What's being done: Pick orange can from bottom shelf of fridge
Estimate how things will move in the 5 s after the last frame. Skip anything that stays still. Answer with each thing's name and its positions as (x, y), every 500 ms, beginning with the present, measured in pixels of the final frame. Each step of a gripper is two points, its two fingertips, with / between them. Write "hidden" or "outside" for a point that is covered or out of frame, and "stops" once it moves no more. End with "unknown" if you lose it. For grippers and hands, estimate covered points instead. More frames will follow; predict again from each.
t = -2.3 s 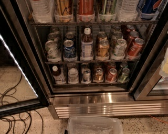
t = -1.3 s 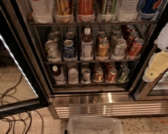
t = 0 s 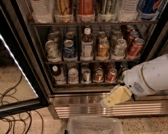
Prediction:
robot gripper with yellow fingers: (102, 102)/(105, 106) (92, 104)/(94, 107) (82, 105)/(84, 108) (70, 121)/(72, 125) (66, 127)/(67, 131) (64, 127)/(65, 131) outside outside outside (64, 128)/(92, 124) (73, 121)/(100, 121)

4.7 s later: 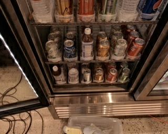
robot gripper with yellow fingers: (64, 128)/(92, 124) (74, 120)/(101, 120) (76, 118)/(104, 118) (79, 115)/(106, 116) (80, 107)/(109, 110) (81, 93)/(110, 96) (78, 88)/(106, 90) (77, 89)/(105, 91) (78, 90)/(104, 93) (79, 90)/(105, 94) (79, 89)/(105, 94)

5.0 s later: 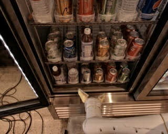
robot gripper with yellow fingers: (79, 89)/(105, 94) (81, 86)/(107, 93) (83, 84)/(107, 91) (85, 83)/(107, 90) (87, 82)/(108, 88) (89, 80)/(107, 85) (91, 78)/(106, 81) (91, 77)/(106, 81) (91, 77)/(106, 80) (92, 76)/(107, 79) (93, 75)/(108, 77)

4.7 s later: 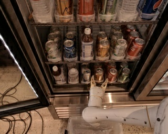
orange can: (99, 74) (99, 74) (99, 74) (99, 74) (99, 74) (100, 74) (100, 74) (101, 74) (104, 71) (108, 71) (115, 72)
robot gripper with yellow fingers: (93, 76)/(107, 79) (93, 75)/(108, 77) (94, 73)/(108, 75) (93, 72)/(107, 73) (93, 70)/(107, 72) (94, 70)/(106, 72) (95, 70)/(105, 71) (96, 69)/(106, 70) (98, 67)/(110, 68) (103, 66)/(114, 68) (109, 66)/(122, 70)

